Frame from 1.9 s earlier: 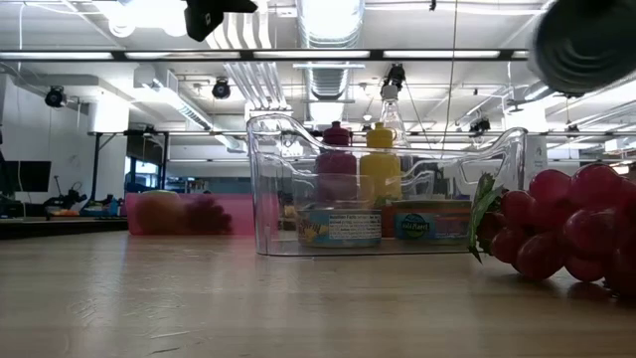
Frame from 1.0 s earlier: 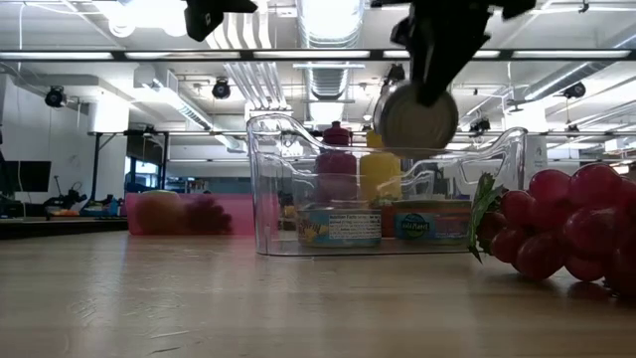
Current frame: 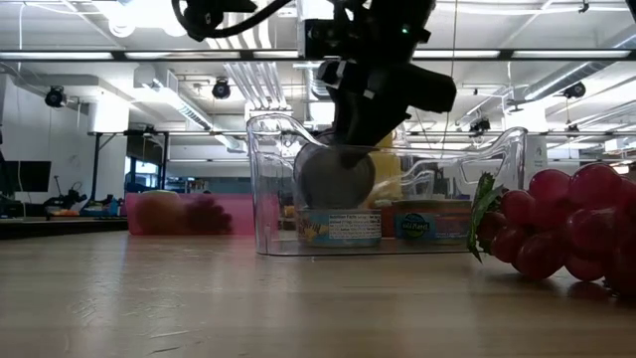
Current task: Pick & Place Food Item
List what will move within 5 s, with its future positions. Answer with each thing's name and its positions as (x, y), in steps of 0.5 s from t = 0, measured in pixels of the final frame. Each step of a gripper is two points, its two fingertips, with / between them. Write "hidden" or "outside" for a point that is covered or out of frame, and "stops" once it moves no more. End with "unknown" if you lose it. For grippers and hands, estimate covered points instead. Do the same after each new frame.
dark blue can: (335, 174) (336, 176) (337, 178) (340, 190) stops
bunch of red grapes: (566, 227) (566, 227) (566, 227) (566, 227) (566, 227) (566, 227) (566, 227) (567, 225) (568, 221) (566, 179) (563, 112)
robot's left gripper: (256, 9)/outside (256, 9)/outside (256, 9)/outside (256, 8)/outside outside outside outside stops
robot's right gripper: (347, 159)/(339, 152) (350, 163)/(337, 152) (353, 153)/(336, 138) (365, 78)/(356, 83) outside outside outside/(574, 30) outside/(586, 161) outside/(593, 194) outside/(632, 231) outside

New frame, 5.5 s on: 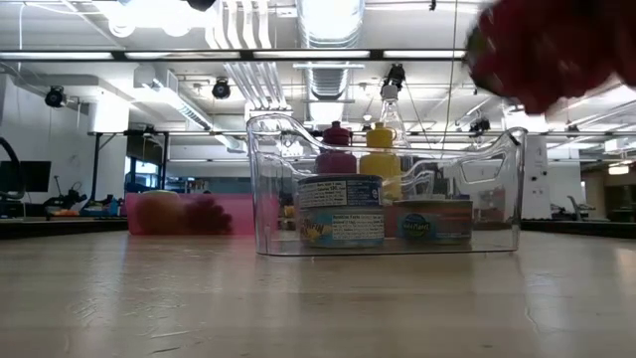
bunch of red grapes: (559, 45) hidden (350, 1) (346, 3) (350, 4) (353, 6) (357, 8) (354, 18) (332, 35) (295, 62) (244, 134)
robot's left gripper: outside outside outside outside outside outside outside outside outside (295, 23)/(295, 23) (242, 112)/(242, 112)
robot's right gripper: (617, 19)/(615, 21) outside outside outside outside outside outside outside outside outside outside

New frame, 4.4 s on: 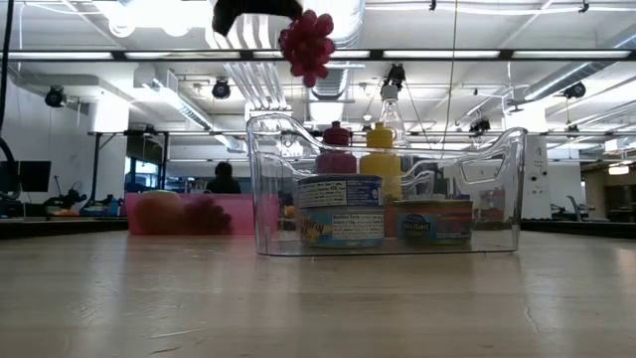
dark blue can: (341, 191) (341, 191) (341, 191) (341, 191) (341, 191) (341, 191) (341, 191) (366, 189) (373, 188) stops
bunch of red grapes: (307, 46) (246, 128) (236, 157) (228, 185) (228, 203) (229, 214) stops
clear plastic bin: (387, 191) (387, 191) (387, 191) (387, 191) (387, 191) (387, 191) (387, 191) (402, 186) stops
light blue yellowfin tuna can: (342, 227) (342, 227) (342, 227) (342, 227) (342, 227) (342, 227) (342, 227) (368, 229) (375, 230) stops
Wild Planet can: (433, 222) (433, 222) (433, 222) (433, 222) (433, 222) (433, 222) (433, 222) (444, 223) stops
robot's left gripper: (304, 8)/(304, 8) (251, 99)/(251, 99) (236, 144)/(236, 144) (229, 155)/(237, 152) (253, 140)/(263, 128) (275, 144)/(284, 138) (284, 185)/(289, 181) (307, 171)/(309, 164) (308, 163)/(315, 155) (317, 143)/(327, 136) (325, 166)/(338, 160)

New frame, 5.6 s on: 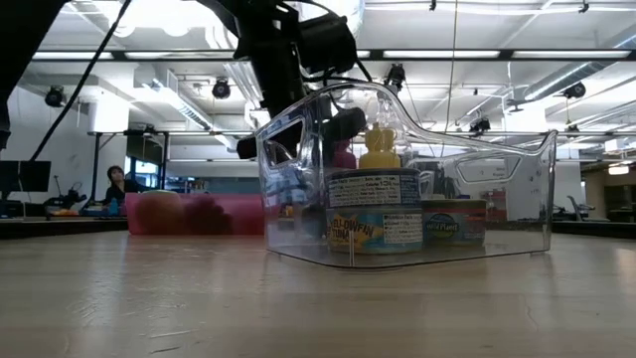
dark round fruit: (318, 222) (318, 222) (318, 222) (317, 220) (313, 212) (301, 175) (277, 144) (253, 156) (228, 169) (217, 200) (211, 211)
robot's left gripper: (309, 190)/(328, 187) (302, 205)/(345, 200) (300, 219)/(347, 215) (309, 219)/(336, 216) (305, 217)/(331, 214) (285, 180)/(312, 176) (264, 139)/(289, 132) (229, 118)/(252, 116) (214, 161)/(237, 163) (203, 177)/(237, 179) (226, 174)/(260, 169)

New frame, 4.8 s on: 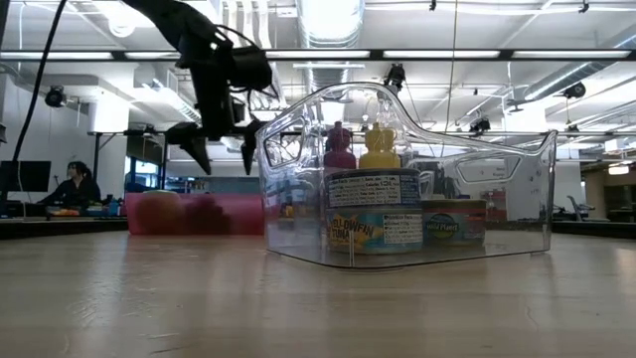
dark blue can: (373, 188) (373, 188) (373, 188) (373, 188) (395, 186) (417, 184) stops
clear plastic bin: (405, 185) (405, 185) (405, 185) (405, 185) (420, 179) (434, 173) stops
light blue yellowfin tuna can: (375, 230) (375, 230) (375, 230) (375, 230) (397, 231) (418, 233) stops
robot's left gripper: (208, 175)/(246, 176) (241, 163)/(274, 153) (295, 155)/(328, 135) (315, 185)/(352, 162) (328, 196)/(366, 171) (337, 190)/(374, 163) (333, 150)/(366, 116) (321, 65)/(343, 14) (280, 21)/outside (274, 23)/outside (273, 27)/outside
robot's right gripper: outside outside outside outside outside outside outside outside outside (449, 15)/(452, 22) (433, 117)/(433, 117)

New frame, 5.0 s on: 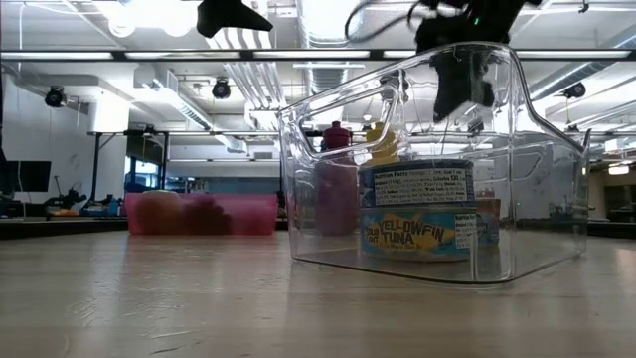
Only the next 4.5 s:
robot's left gripper: (273, 27)/outside (272, 29)/outside (272, 29)/outside (272, 29)/outside (272, 29)/outside (272, 29)/outside (272, 30)/outside (272, 30)/outside (283, 49)/(297, 12) (327, 145)/(348, 132)
robot's right gripper: (433, 117)/(433, 117) (423, 178)/(423, 178) (403, 184)/(403, 184) (406, 198)/(406, 198) (390, 190)/(390, 190) (398, 195)/(398, 195) (381, 210)/(381, 210) (360, 183)/(360, 183) (378, 109)/(378, 109) (410, 48)/(410, 48)

